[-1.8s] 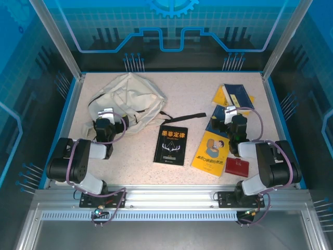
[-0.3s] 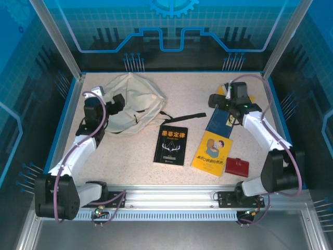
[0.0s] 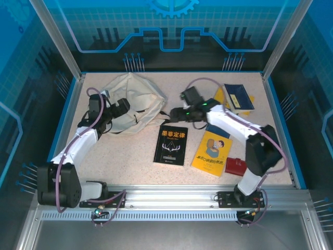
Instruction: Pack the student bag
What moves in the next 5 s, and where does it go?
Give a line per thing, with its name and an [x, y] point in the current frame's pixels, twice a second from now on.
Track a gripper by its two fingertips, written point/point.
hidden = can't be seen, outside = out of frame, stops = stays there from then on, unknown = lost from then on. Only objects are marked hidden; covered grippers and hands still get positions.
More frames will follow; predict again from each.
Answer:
cream fabric backpack: [126, 105] [126, 105] [126, 105] [127, 105] [135, 109] [145, 114] stops
black book with antlers: [171, 145] [171, 145] [183, 143] [198, 140] [201, 139] stops
yellow book with cartoon cover: [211, 153] [211, 153] [213, 155] [225, 158] stops
thin blue book: [222, 121] [222, 121] [222, 121] [229, 124] stops
red wallet: [237, 167] [237, 167] [238, 168] [250, 170] stops
robot's left gripper: [110, 110]/[125, 103] [112, 116]/[127, 108] [115, 118]/[129, 110] [119, 127]/[133, 119] [135, 131]/[147, 125] [156, 125]/[163, 122] [160, 124]/[167, 120] [165, 126]/[169, 122] [166, 124]/[168, 121] stops
robot's right gripper: [174, 117]/[190, 117] [155, 147]/[169, 140] [168, 145]/[183, 138] [185, 137]/[200, 134] [171, 127]/[186, 128] [174, 120]/[182, 122] [174, 119]/[180, 121] [177, 120]/[183, 122] [177, 119]/[182, 121] [173, 116]/[179, 118] [173, 117]/[179, 119]

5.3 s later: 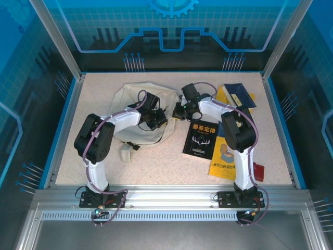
cream fabric backpack: [144, 115] [144, 114] [143, 114] [143, 113] [145, 113] [145, 112] [147, 110] [147, 109] [148, 109] [148, 109] [152, 106]
robot's left gripper: [165, 123]/[165, 123] [156, 133]/[156, 133] [143, 139]/[144, 139] [148, 138]/[148, 137] [154, 136]/[154, 136] [154, 135]/[155, 135] [149, 132]/[149, 132] [153, 131]/[153, 131] [158, 129]/[158, 129] [149, 130]/[149, 130] [144, 129]/[144, 129]
robot's right gripper: [174, 117]/[174, 117] [175, 117]/[175, 117] [175, 117]/[175, 117] [174, 114]/[184, 119] [169, 125]/[174, 130] [172, 127]/[172, 127] [176, 115]/[176, 115] [174, 116]/[183, 124] [164, 121]/[170, 129] [171, 122]/[173, 123] [176, 112]/[180, 113]

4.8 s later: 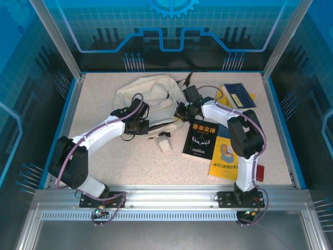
robot's left gripper: [142, 130]/[142, 130] [155, 126]/[155, 126] [164, 122]/[164, 122] [162, 122]/[163, 122] [151, 126]/[152, 126] [142, 124]/[143, 124] [150, 123]/[151, 123] [151, 122]/[152, 122] [140, 120]/[140, 120] [142, 118]/[142, 118] [147, 116]/[147, 116]
robot's right gripper: [176, 117]/[177, 117] [175, 114]/[185, 121] [176, 116]/[183, 126] [167, 117]/[172, 127] [171, 122]/[172, 124] [173, 125]/[174, 126] [171, 122]/[178, 128] [171, 124]/[175, 128] [159, 117]/[168, 120] [154, 129]/[163, 129] [157, 121]/[167, 131]

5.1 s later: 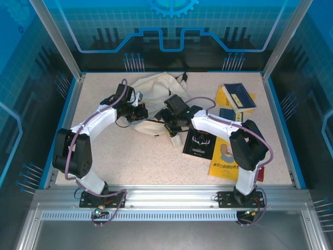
cream fabric backpack: [155, 105] [156, 105] [156, 106] [155, 106] [153, 105] [153, 105] [153, 105] [153, 105] [153, 104] [150, 105] [145, 107]
black book with antlers: [201, 139] [201, 139] [201, 139] [201, 139] [201, 139] [201, 139] [201, 139] [201, 139] [201, 139] [198, 139] [193, 138]
robot's left gripper: [147, 116]/[148, 116] [147, 115]/[148, 115] [144, 123]/[145, 123] [141, 120]/[141, 120] [132, 118]/[139, 116] [149, 113]/[159, 113] [171, 121]/[179, 124] [170, 122]/[177, 125] [170, 122]/[172, 123] [155, 118]/[156, 118] [145, 120]/[148, 121]
robot's right gripper: [157, 120]/[166, 131] [157, 122]/[160, 127] [162, 132]/[163, 134] [162, 131]/[162, 132] [155, 125]/[166, 133] [182, 109]/[196, 116] [192, 117]/[207, 124] [193, 120]/[208, 128] [193, 120]/[207, 128] [187, 123]/[201, 129] [184, 132]/[199, 134]

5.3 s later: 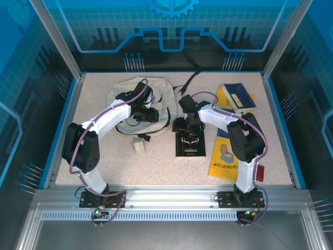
black book with antlers: [190, 138] [190, 138] [190, 138] [191, 136] [192, 133] [193, 127] [183, 119] [181, 115] [180, 114] [178, 122] [176, 127]
robot's left gripper: [147, 119]/[156, 120] [168, 131]/[176, 128] [174, 141]/[180, 139] [175, 140]/[179, 139] [175, 140]/[179, 139] [169, 124]/[184, 122] [164, 116]/[175, 110] [170, 119]/[176, 108] [173, 116]/[174, 112] [170, 114]/[173, 108] [156, 119]/[165, 114]
robot's right gripper: [176, 132]/[190, 134] [193, 133]/[207, 136] [193, 138]/[204, 140] [196, 138]/[203, 139] [200, 136]/[200, 136] [199, 123]/[199, 123] [192, 114]/[192, 114] [188, 108]/[188, 108] [189, 108]/[190, 108] [190, 111]/[191, 112] [184, 120]/[190, 124]

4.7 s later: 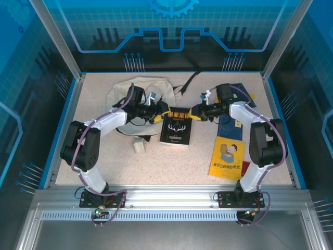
black book with antlers: [176, 127] [176, 127] [176, 127] [176, 127] [177, 119] [174, 104] [171, 96] [170, 93] [172, 96] [185, 105] [196, 112]
robot's left gripper: [163, 118]/[170, 111] [157, 123]/[166, 118] [162, 125]/[170, 122] [164, 127]/[170, 123] [167, 119]/[169, 118] [164, 97]/[165, 96] [161, 97]/[161, 95] [160, 95]/[161, 93] [159, 96]/[159, 94] [152, 112]/[160, 103] [143, 125]/[157, 124]
robot's right gripper: [189, 115]/[190, 116] [183, 122]/[191, 125] [183, 126]/[192, 129] [181, 126]/[187, 128] [184, 122]/[193, 126] [182, 111]/[189, 122] [181, 98]/[182, 113] [178, 96]/[178, 110] [180, 99]/[179, 103] [192, 109]/[193, 110] [204, 113]/[206, 115]

